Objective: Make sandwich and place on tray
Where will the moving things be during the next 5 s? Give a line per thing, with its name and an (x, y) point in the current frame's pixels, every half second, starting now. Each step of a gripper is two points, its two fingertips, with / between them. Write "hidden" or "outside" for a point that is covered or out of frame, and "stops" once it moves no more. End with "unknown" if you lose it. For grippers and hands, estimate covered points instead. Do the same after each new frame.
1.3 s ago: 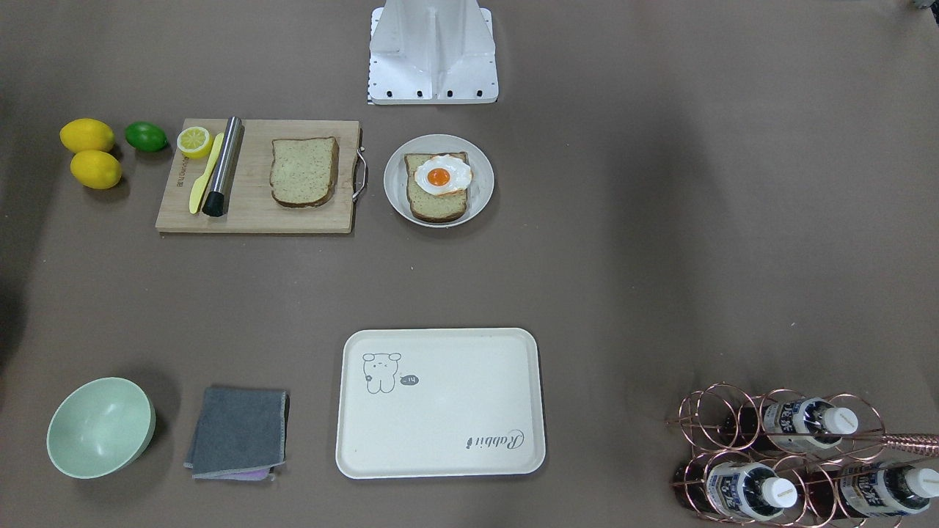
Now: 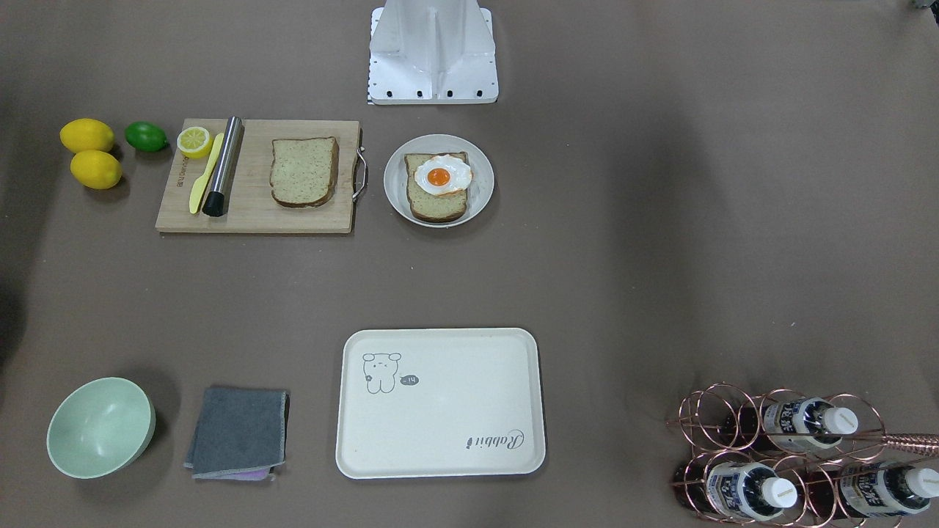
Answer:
robot's left gripper: outside outside outside outside outside outside outside outside outside/(938, 205) (878, 241)/(827, 234) (793, 244)/(745, 236)
robot's right gripper: outside outside outside outside outside outside outside outside outside outside (20, 225)/outside

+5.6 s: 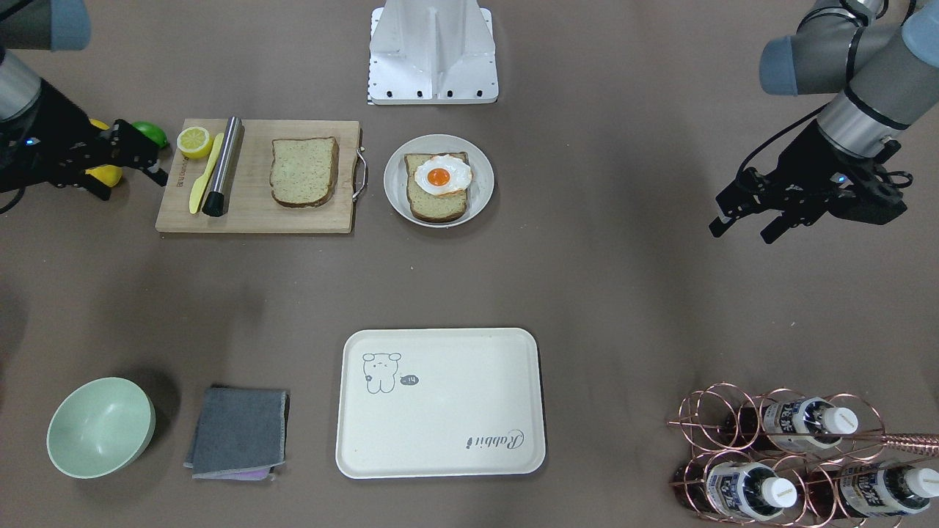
plain bread slice: (304, 172) (304, 172) (304, 172) (304, 172) (304, 172) (307, 170) (314, 168) (321, 165) (345, 163) (381, 160) (407, 161)
robot's right gripper: (175, 180)/(123, 193) (269, 160)/(221, 171) (302, 156)/(258, 167) (303, 161)/(266, 170) (297, 165)/(265, 172) (298, 169)/(271, 175) (291, 169)/(285, 171) (296, 165)/(293, 166) (309, 155)/(307, 155) (346, 154)/(345, 155) (384, 156)/(383, 157)

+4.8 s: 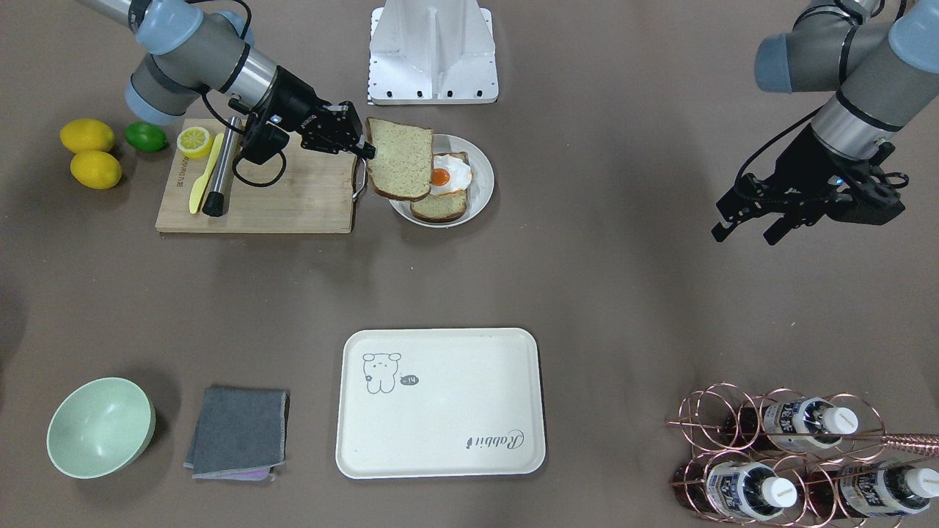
plain bread slice: (399, 158) (416, 164) (432, 170) (438, 173) stops
robot's left gripper: (765, 242)/(717, 238) (768, 241)/(720, 238) (768, 241)/(721, 238) (767, 241)/(720, 238) (765, 240)/(718, 237) (729, 232)/(683, 229) (595, 215)/(551, 214) (527, 191)/(487, 189) (510, 189)/(485, 188) stops
robot's right gripper: (365, 154)/(364, 155) (403, 156)/(401, 157) (420, 165)/(418, 166) (412, 170)/(410, 171) (416, 171)/(398, 179) (376, 191)/(341, 202) (255, 213)/(220, 222) (147, 216)/(114, 224) (131, 216)/(98, 223) stops

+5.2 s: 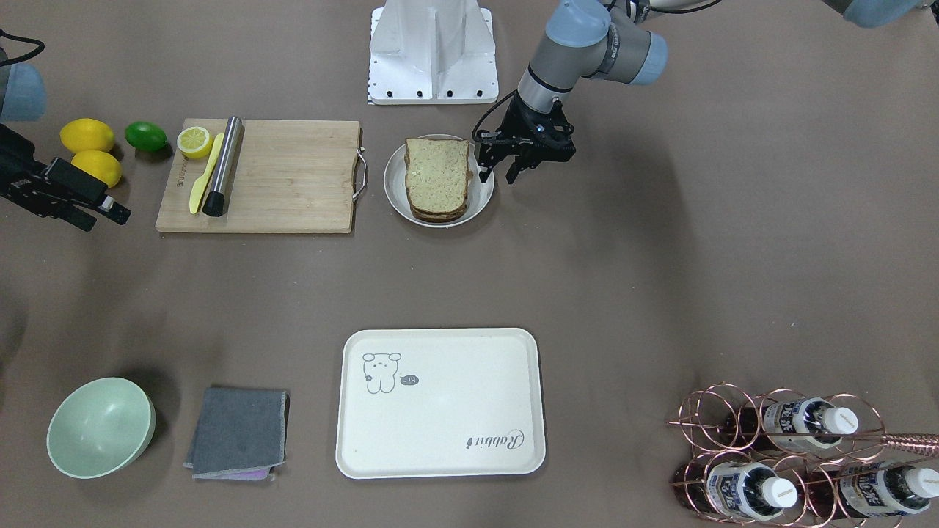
plain bread slice: (437, 176) (437, 176) (436, 173) (434, 172) (431, 181) (431, 249) (431, 318) (433, 361) (436, 374) (439, 387) (440, 393)
round white plate: (439, 180) (439, 180) (437, 179) (435, 178) (433, 187) (433, 254) (434, 322) (436, 364) (439, 377) (443, 389) (445, 396)
brown-crusted bread slice: (437, 186) (437, 186) (436, 185) (434, 184) (431, 192) (431, 260) (430, 327) (431, 369) (434, 382) (437, 394) (439, 400)
robot's left gripper: (506, 182)/(481, 180) (500, 177)/(477, 176) (486, 176)/(485, 176) (487, 175)/(486, 175) (485, 173)/(484, 173) (488, 204)/(487, 204) (487, 279)/(486, 279) (488, 341)/(487, 342) (494, 359)/(493, 360) (488, 355)/(487, 356) (506, 351)/(484, 368)

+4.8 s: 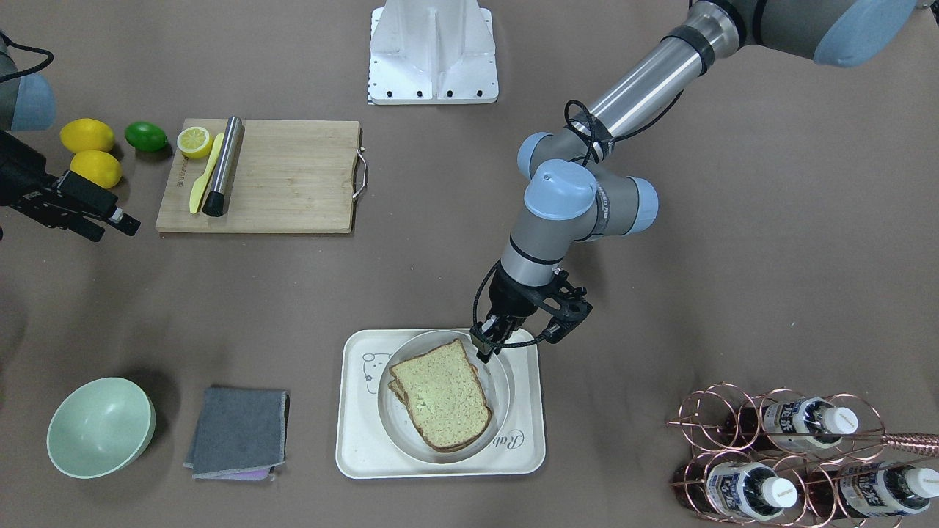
robot's left gripper: (489, 355)/(486, 357) (521, 349)/(490, 374) (545, 320)/(509, 342) (620, 265)/(572, 277) (745, 238)/(691, 243) (871, 214)/(817, 214) outside/(897, 192) outside outside outside outside
robot's right gripper: (138, 230)/(105, 236) (140, 233)/(106, 239) (125, 240)/(91, 245) (80, 251)/(40, 254) (10, 260)/outside outside outside outside stops

